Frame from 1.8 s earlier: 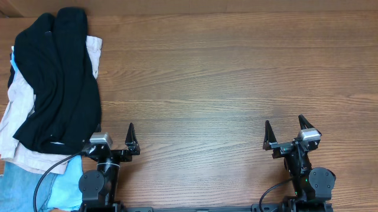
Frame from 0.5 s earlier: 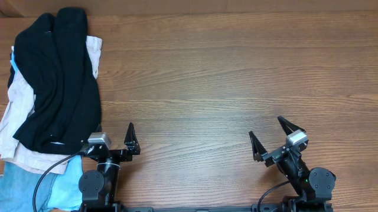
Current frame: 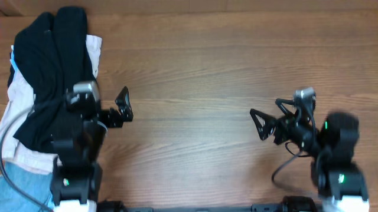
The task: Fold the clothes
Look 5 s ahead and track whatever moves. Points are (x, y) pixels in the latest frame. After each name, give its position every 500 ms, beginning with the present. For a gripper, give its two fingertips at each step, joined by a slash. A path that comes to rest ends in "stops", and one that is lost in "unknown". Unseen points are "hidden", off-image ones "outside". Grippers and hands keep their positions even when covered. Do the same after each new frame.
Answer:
black shorts: (59, 84) (59, 84) (59, 84) (59, 84) (59, 84) (59, 84) (59, 84) (134, 74) (192, 79) (201, 83) (199, 89)
robot's left gripper: (94, 93)/(126, 91) (97, 68)/(129, 67) (92, 32)/(121, 29) (71, 15)/(101, 10) (83, 13)/(113, 3) (47, 31)/(78, 26) (79, 57)/(84, 56) outside (230, 20)/(230, 20) (230, 22)/(230, 22) (221, 60)/(221, 60)
robot's right gripper: (251, 111)/(275, 100) (248, 79)/(270, 80) (242, 66)/(265, 63) (230, 67)/(253, 63) (225, 69)/(248, 65) (224, 71)/(247, 67) (223, 62)/(246, 57) (241, 55)/(261, 54) (276, 57)/(300, 57) (241, 55)/(252, 52) (263, 36)/(263, 36)

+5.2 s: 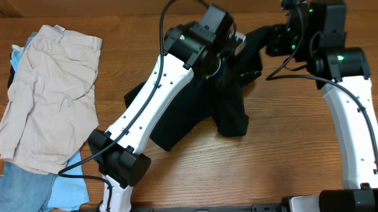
black shorts: (198, 92) (224, 85) (224, 85) (223, 83) (221, 81) (220, 67) (221, 69) (219, 82) (214, 80) stops
robot's left gripper: (224, 76)/(227, 78) (239, 107)/(248, 121) (250, 117)/(262, 125) (244, 116)/(265, 132) (251, 123)/(251, 124) (137, 47)/(137, 47) (92, 65)/(92, 65) (147, 45)/(147, 45) (143, 26)/(170, 31) (142, 48)/(169, 55) (136, 50)/(169, 56)
robot's right gripper: (267, 31)/(267, 31) (294, 21)/(294, 21) (294, 22)/(294, 22) (294, 22)/(294, 22) (293, 23)/(293, 23) (300, 26)/(300, 26) (341, 44)/(341, 44) (297, 50)/(297, 50) (269, 35)/(277, 37) (259, 42)/(284, 50) (284, 63)/(317, 74)

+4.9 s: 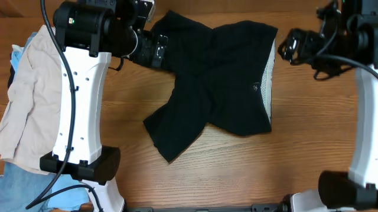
black shorts: (212, 79) (212, 79) (213, 79) (207, 78) (205, 78) (213, 82) (223, 86) (223, 87) (221, 87) stops
robot's left gripper: (133, 49)/(167, 55) (145, 96)/(175, 100) (145, 124)/(156, 123) (120, 72)/(130, 72) (127, 118)/(154, 117) (137, 132)/(162, 129) (135, 130)/(160, 128) (147, 150)/(172, 152) (154, 143)/(154, 143) (134, 126)/(143, 125) (141, 130)/(151, 129)
robot's right gripper: (279, 51)/(311, 62) (267, 106)/(294, 117) (262, 103)/(287, 112) (262, 102)/(287, 111) (256, 120)/(276, 127) (259, 126)/(259, 126) (286, 124)/(301, 138) (289, 113)/(306, 126) (281, 131)/(296, 143) (280, 128)/(298, 143) (278, 129)/(296, 143)

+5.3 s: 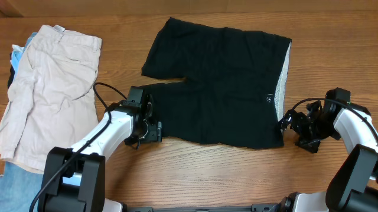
black shorts: (219, 87) (218, 86) (221, 82) (220, 92) (220, 98) (225, 95) (227, 95) (227, 92) (226, 87) (215, 85) (211, 84)
robot's left gripper: (140, 140)/(159, 138) (150, 132)/(150, 132) (139, 116)/(140, 116) (121, 93)/(122, 93) (145, 65)/(145, 65) (164, 58)/(165, 59) (152, 49)/(177, 57) (152, 66)/(175, 77) (153, 68)/(176, 79) (164, 74)/(171, 76) (162, 81)/(162, 81)
robot's right gripper: (276, 127)/(296, 144) (267, 130)/(285, 142) (276, 138)/(276, 138) (288, 140)/(289, 140) (290, 109)/(290, 109) (295, 100)/(295, 100) (288, 92)/(311, 108) (277, 117)/(291, 129) (291, 94)/(292, 94) (279, 98)/(279, 98) (279, 80)/(279, 80)

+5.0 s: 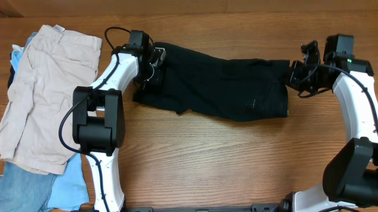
black shorts: (211, 84) (191, 81) (177, 80) (173, 81) (172, 81) (172, 81) (172, 82) (172, 84) (171, 83) (169, 83) (235, 63)
robot's left gripper: (162, 81)/(162, 81) (166, 83)/(167, 83) (168, 83)/(168, 83) (133, 69)/(157, 69) (113, 51)/(132, 50) (167, 41)/(167, 41) (169, 57)/(169, 57) (169, 58)/(169, 58) (153, 56)/(163, 58) (129, 22)/(150, 26) (127, 26)/(148, 30)
robot's right gripper: (279, 80)/(279, 80) (205, 68)/(205, 68) (176, 59)/(176, 59) (167, 56)/(179, 56) (191, 71)/(213, 75) (211, 79)/(212, 79) (165, 84)/(165, 84) (153, 108)/(153, 108) (191, 68)/(211, 73) (190, 82)/(210, 91) (215, 71)/(215, 71)

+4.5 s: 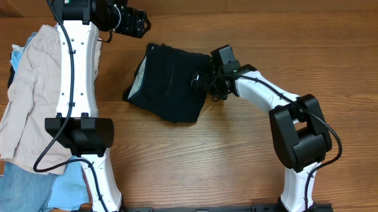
black shorts: (169, 83) (235, 63) (293, 57) (339, 70) (348, 73) stops
robot's left gripper: (129, 22)/(150, 26) (127, 26)/(148, 30) (129, 26)/(149, 29) (134, 25)/(156, 29) (131, 25)/(158, 30) (131, 26)/(158, 31) (131, 26)/(158, 31) (131, 26)/(158, 31) (131, 26)/(158, 31) (132, 10)/(159, 18) (119, 46)/(151, 61)
robot's right gripper: (190, 82)/(210, 91) (215, 71)/(215, 71) (360, 93)/(360, 94) (370, 85)/(368, 109) (368, 43)/(376, 70) (214, 68)/(238, 72) (258, 96)/(290, 84) (258, 125)/(288, 116) stops

